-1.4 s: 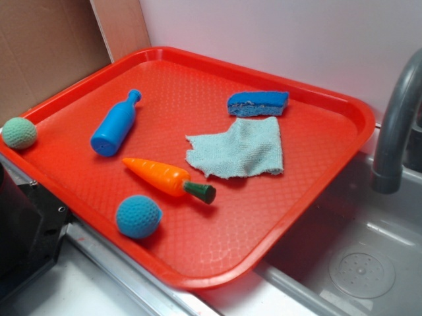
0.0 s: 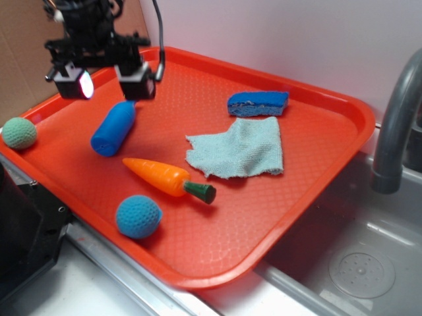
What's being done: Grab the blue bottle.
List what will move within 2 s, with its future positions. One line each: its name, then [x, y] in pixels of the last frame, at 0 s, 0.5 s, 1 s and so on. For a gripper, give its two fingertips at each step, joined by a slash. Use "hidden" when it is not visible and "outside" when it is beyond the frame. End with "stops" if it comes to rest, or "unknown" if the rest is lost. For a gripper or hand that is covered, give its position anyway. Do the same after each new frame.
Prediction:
blue plastic bottle: [115, 126] [121, 126] [108, 111] [60, 30] [55, 8]
robot's right gripper: [89, 99]/[139, 97] [114, 134]/[155, 139] [101, 122]/[137, 127] [50, 36]/[86, 42] [76, 14]/[103, 28]

